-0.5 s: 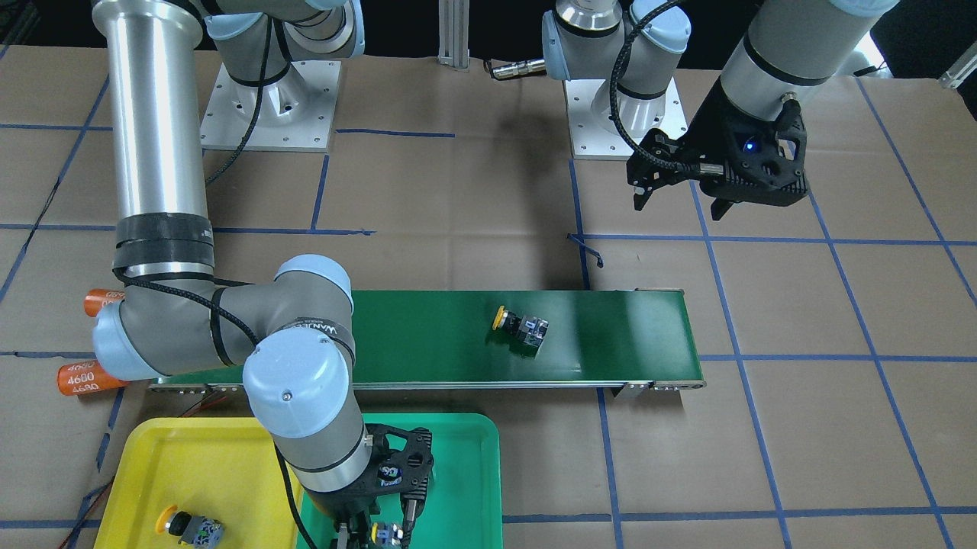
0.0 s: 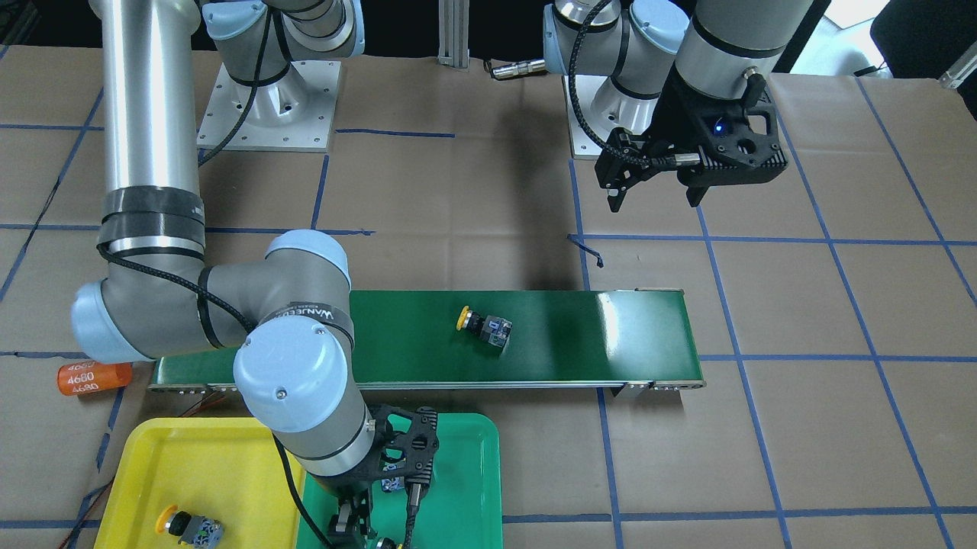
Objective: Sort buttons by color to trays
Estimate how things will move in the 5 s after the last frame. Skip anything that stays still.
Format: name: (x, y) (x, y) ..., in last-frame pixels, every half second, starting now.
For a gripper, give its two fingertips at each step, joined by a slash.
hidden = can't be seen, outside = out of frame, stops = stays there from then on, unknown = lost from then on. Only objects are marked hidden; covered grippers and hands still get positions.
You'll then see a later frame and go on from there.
yellow-capped push button: (484, 325) (451, 326) (418, 326) (384, 326) (350, 326) (317, 328) (284, 330) (261, 357) (254, 420) (247, 484) (248, 499)
robot's right gripper: (380, 462)/(368, 531) (355, 347)/(342, 417) (367, 281)/(345, 342) (391, 293)/(368, 345) (374, 306)/(360, 358) (344, 310)/(328, 361) (296, 315)/(280, 354) (247, 335)/(239, 352) (215, 393)/(204, 413) (214, 487)/(204, 511) (229, 476)/(204, 535)

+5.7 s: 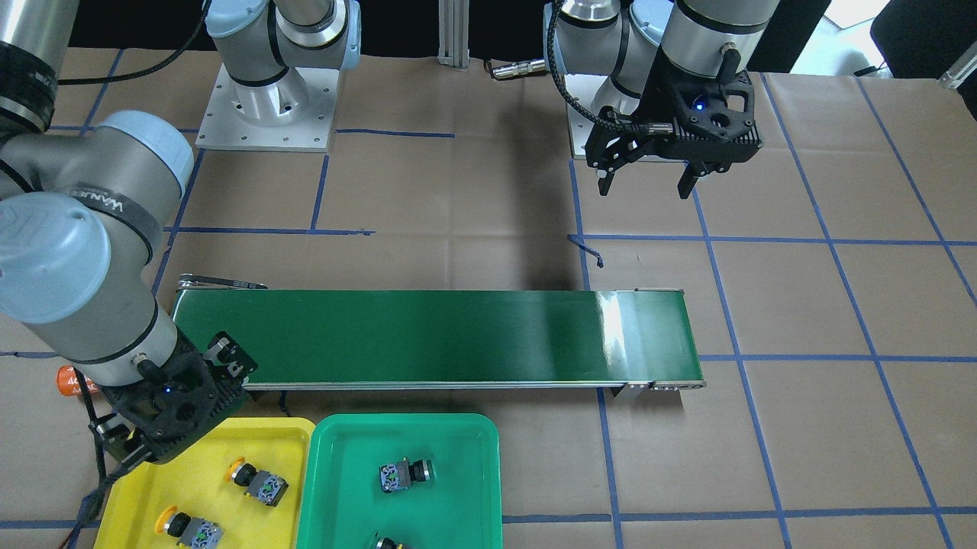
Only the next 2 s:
robot's right gripper: (240, 398)/(171, 452) (245, 309)/(162, 321) (249, 224)/(170, 211) (268, 193)/(192, 179) (264, 208)/(188, 195)

